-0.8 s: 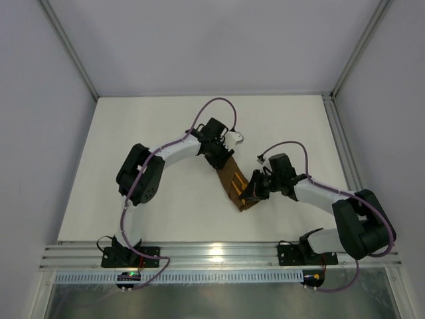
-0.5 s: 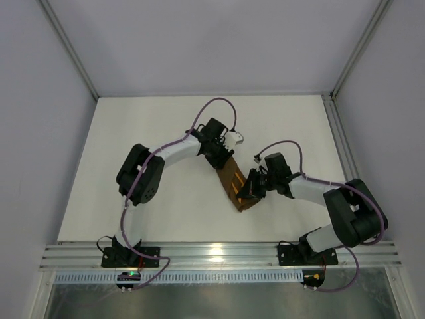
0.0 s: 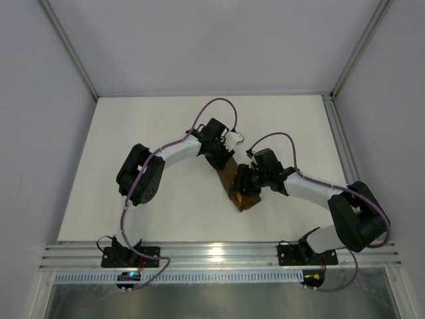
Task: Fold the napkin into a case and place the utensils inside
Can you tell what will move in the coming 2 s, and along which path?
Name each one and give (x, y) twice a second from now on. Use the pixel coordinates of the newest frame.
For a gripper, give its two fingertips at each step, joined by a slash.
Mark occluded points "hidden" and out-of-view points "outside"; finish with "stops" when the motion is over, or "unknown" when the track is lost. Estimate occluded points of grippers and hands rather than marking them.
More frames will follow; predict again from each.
robot's right gripper: (229, 192)/(238, 193) (243, 197)/(243, 197) (239, 205)/(239, 205) (244, 200)/(244, 200) (251, 177)/(270, 176)

